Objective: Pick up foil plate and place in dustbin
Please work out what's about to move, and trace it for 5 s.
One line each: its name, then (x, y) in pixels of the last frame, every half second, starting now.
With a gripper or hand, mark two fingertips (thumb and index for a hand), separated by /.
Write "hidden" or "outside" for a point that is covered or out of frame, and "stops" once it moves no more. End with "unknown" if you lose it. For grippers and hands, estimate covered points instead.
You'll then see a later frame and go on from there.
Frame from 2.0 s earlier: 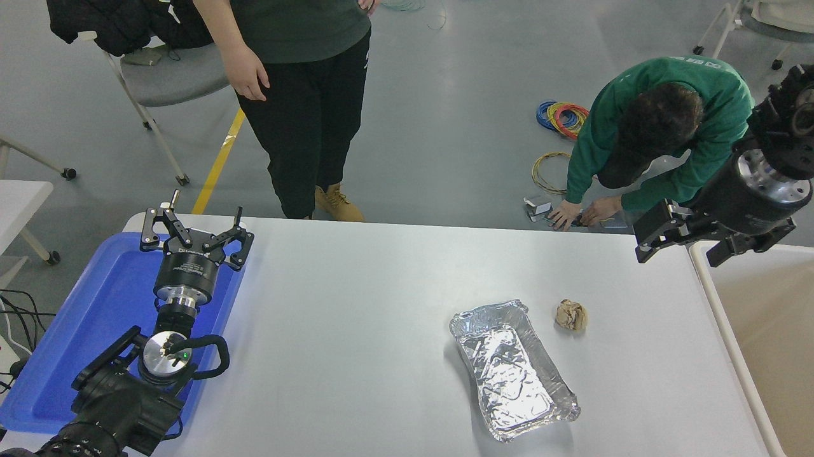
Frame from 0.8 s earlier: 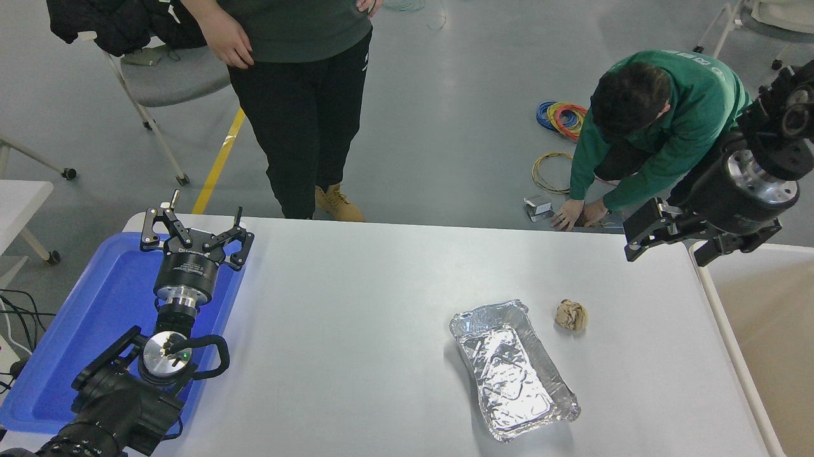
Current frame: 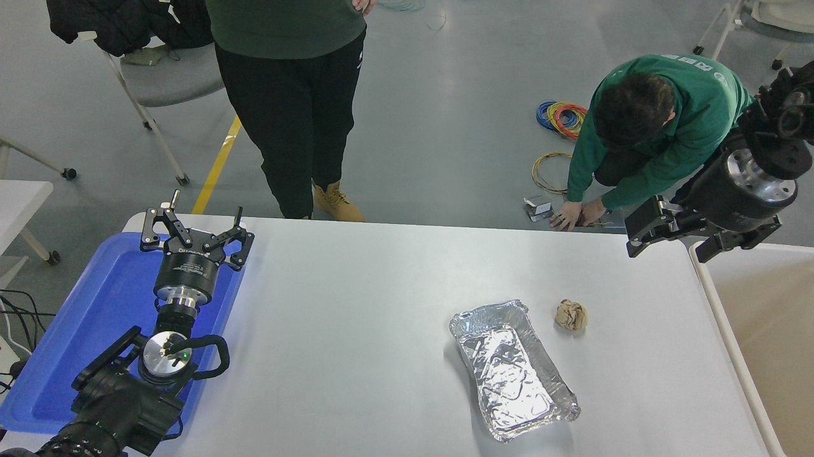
foil tray: (513, 369) (513, 369) (513, 369) (513, 369) (513, 369) (513, 369) (515, 363) (524, 339) (551, 293) (585, 221) (601, 186)
standing person's right hand: (354, 3)/(355, 11) (345, 4)/(347, 14) (341, 6)/(344, 16) stops
crouching person's left hand: (571, 223)/(561, 230) (571, 223)/(561, 230) (571, 223)/(561, 230) (571, 209)/(560, 215) (588, 206)/(582, 215) (588, 203)/(582, 211) (590, 213)/(581, 222) (596, 217)/(586, 225) (593, 218)/(584, 225) outside outside
crouching person's right hand: (582, 215)/(580, 226) (582, 213)/(580, 225) (582, 213)/(580, 225) (626, 217)/(620, 226) (601, 211)/(597, 222) (589, 214)/(585, 223) (589, 218)/(587, 226) (603, 218)/(598, 227) outside outside outside
robot's right gripper: (637, 253)/(702, 258) (608, 248)/(669, 248) (556, 282)/(609, 276) (539, 325)/(586, 320) (526, 356)/(568, 352) (538, 360)/(538, 360) (540, 348)/(540, 348) (552, 324)/(552, 324) (585, 272)/(585, 272) (620, 192)/(620, 192) (628, 163)/(628, 163)

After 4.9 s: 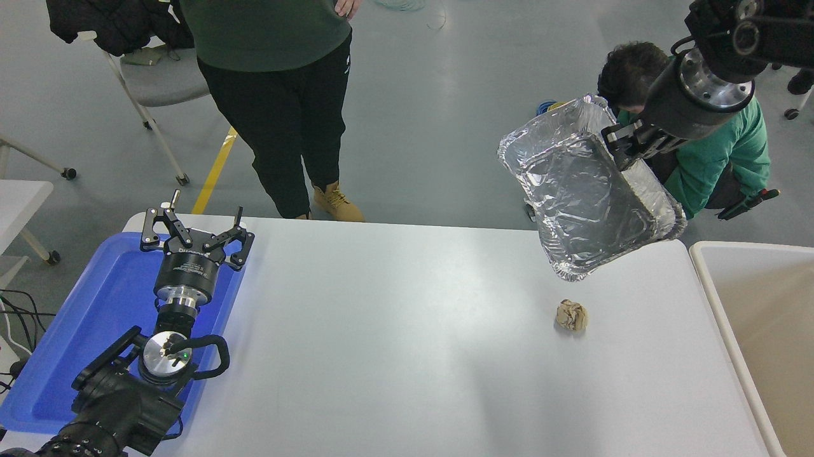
foil tray: (590, 187) (645, 183) (757, 193) (810, 214) (813, 254) (813, 299) (813, 322) (813, 329) hidden hidden hidden
crouching person's right hand: outside outside (623, 228)/(618, 235) (633, 229)/(627, 236) (622, 225)/(618, 233) (609, 221)/(605, 230) (610, 220)/(606, 231) (614, 221)/(610, 231) (607, 220)/(605, 230) stops
robot's right gripper: (627, 163)/(627, 163) (665, 170)/(665, 170) (795, 187)/(795, 187) outside outside outside outside outside outside outside (757, 99)/outside

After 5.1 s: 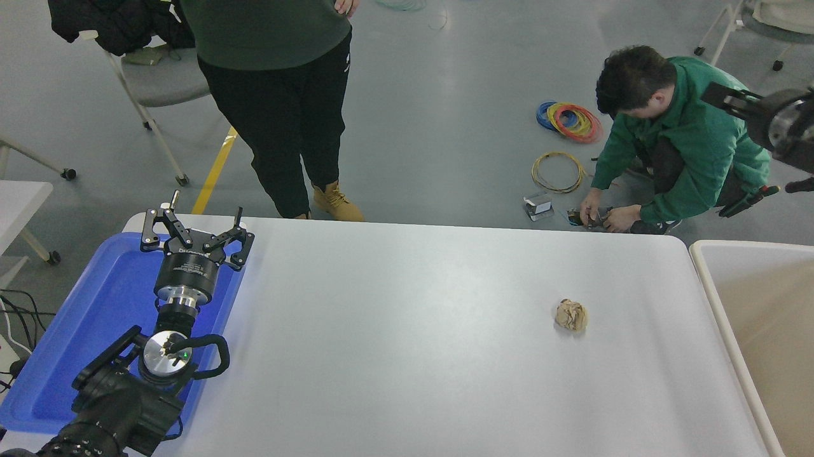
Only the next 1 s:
robot's right gripper: (729, 92)/(786, 114) (648, 120)/(706, 132) (632, 193)/(695, 200)

